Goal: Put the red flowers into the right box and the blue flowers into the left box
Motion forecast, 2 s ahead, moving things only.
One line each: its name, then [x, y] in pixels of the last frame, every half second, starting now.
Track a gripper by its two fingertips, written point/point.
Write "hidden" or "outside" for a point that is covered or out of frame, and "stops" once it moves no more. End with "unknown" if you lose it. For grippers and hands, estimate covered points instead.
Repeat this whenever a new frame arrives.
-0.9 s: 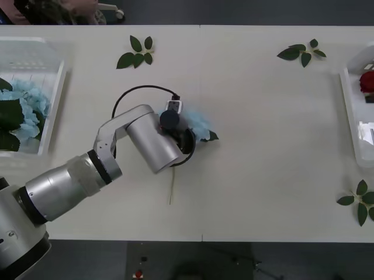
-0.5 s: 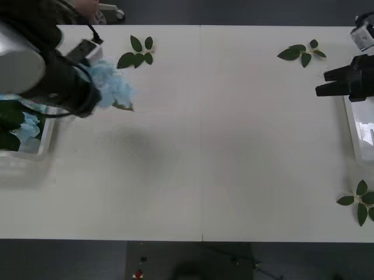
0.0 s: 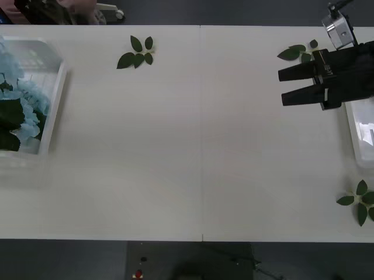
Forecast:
blue hydrangea flower: [4, 69] [4, 91] [4, 89] stops
robot's left gripper: outside outside outside [49, 67]/[18, 43] [136, 119]/[112, 93]
robot's right gripper: [283, 98]/[280, 78] [275, 95]/[273, 72] stops

